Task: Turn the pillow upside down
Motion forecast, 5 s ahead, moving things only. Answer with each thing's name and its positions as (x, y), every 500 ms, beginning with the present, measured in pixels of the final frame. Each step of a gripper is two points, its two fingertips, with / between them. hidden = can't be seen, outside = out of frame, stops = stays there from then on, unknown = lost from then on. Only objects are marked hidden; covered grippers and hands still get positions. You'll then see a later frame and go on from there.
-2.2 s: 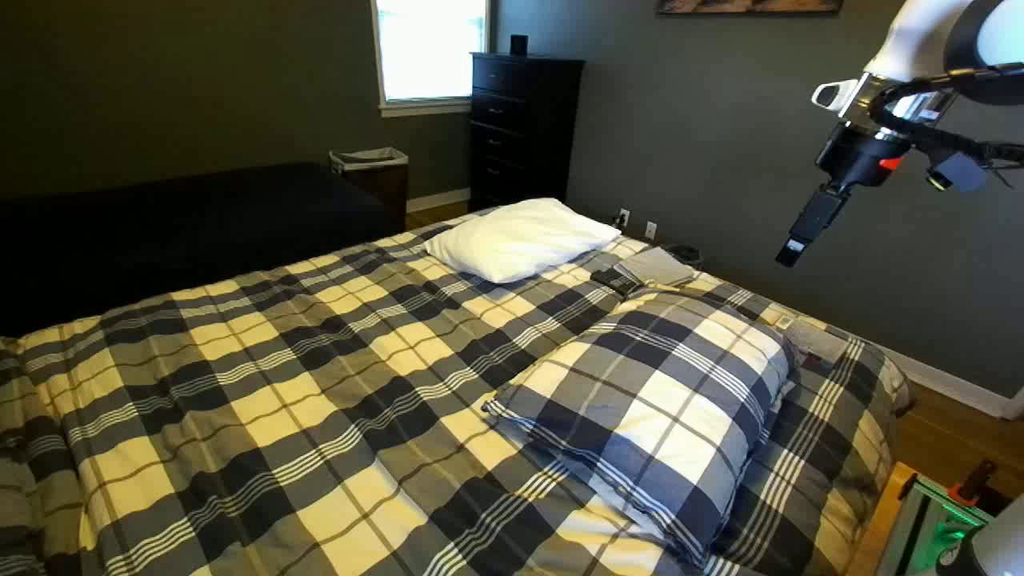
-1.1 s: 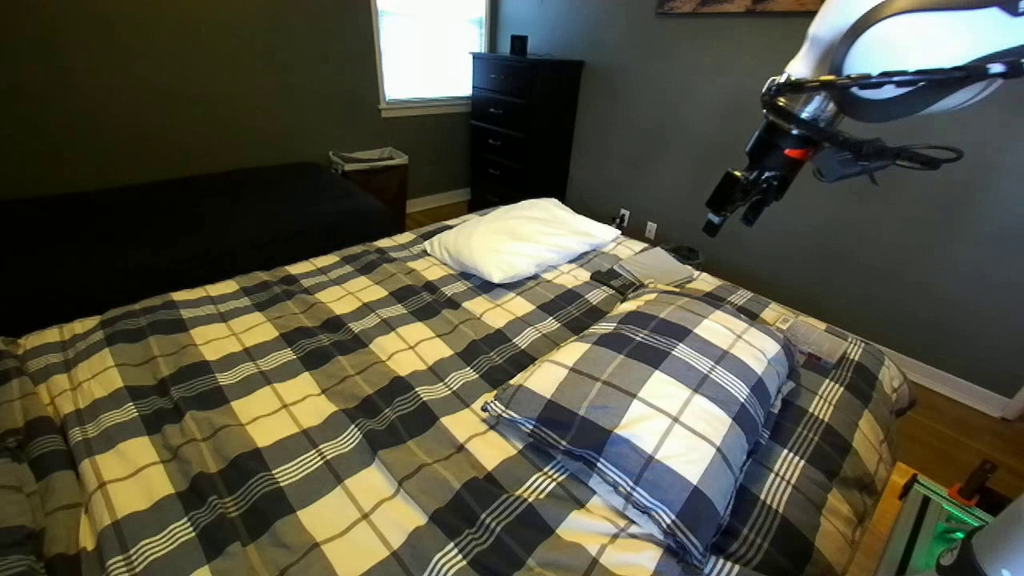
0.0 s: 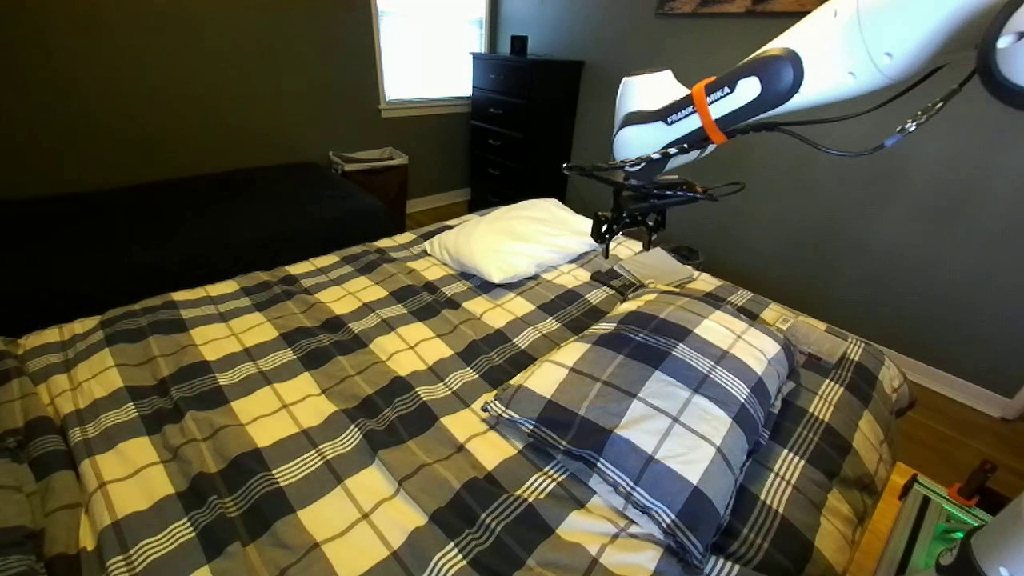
plaid pillow: (653, 410) (653, 410) (653, 410) (653, 410) (653, 410) (653, 410) (653, 410) (654, 409) (654, 405) (652, 398) (629, 374)
gripper: (645, 249)/(608, 257) (644, 248)/(606, 256) (630, 267)/(593, 274) (613, 304)/(578, 311) (617, 311)/(583, 319) (619, 327)/(587, 337) (621, 334)/(603, 341) (613, 327)/(613, 328) (610, 310)/(609, 311) (611, 284)/(610, 285) (610, 252)/(609, 252)

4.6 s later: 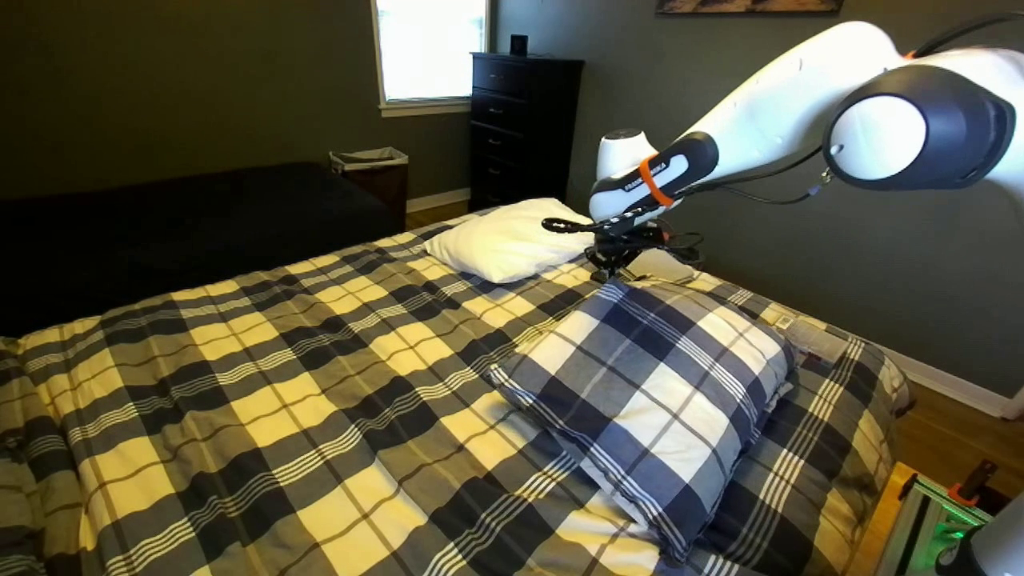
plaid pillow: (651, 397) (623, 367) (582, 328) (549, 298) (547, 303) (548, 309) (561, 313) (580, 321) (600, 331) (627, 339) (655, 364)
gripper: (612, 279)/(611, 279) (608, 244)/(608, 244) (591, 200)/(591, 199) (580, 189)/(579, 189) (580, 193)/(579, 193) (586, 211)/(585, 211) (612, 226)/(611, 226) (646, 247)/(645, 247) (675, 276)/(674, 276) (701, 285)/(690, 287) (720, 256)/(686, 263)

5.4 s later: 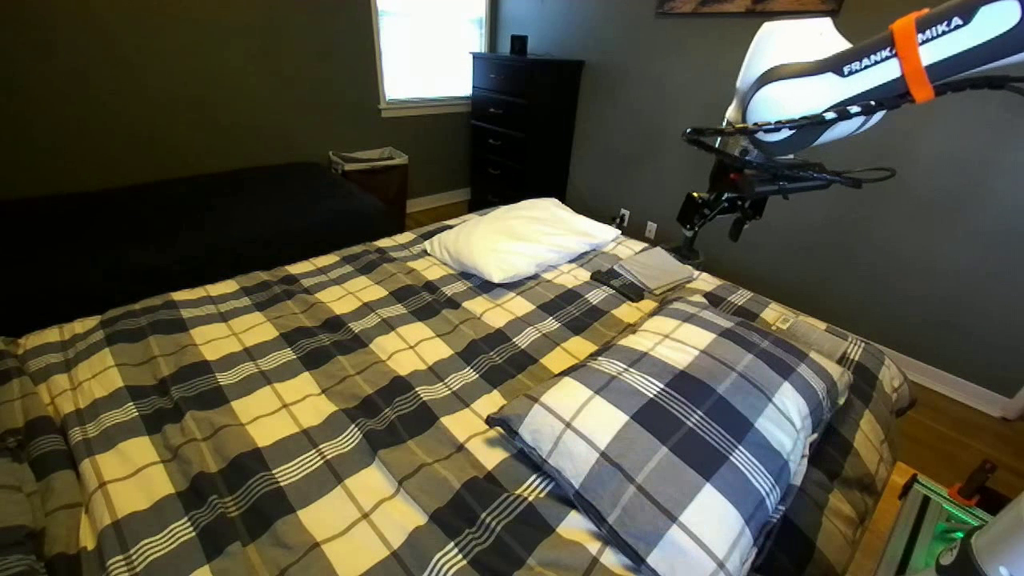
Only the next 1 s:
gripper: (731, 239)/(690, 246) (747, 224)/(704, 229) (754, 209)/(710, 212)

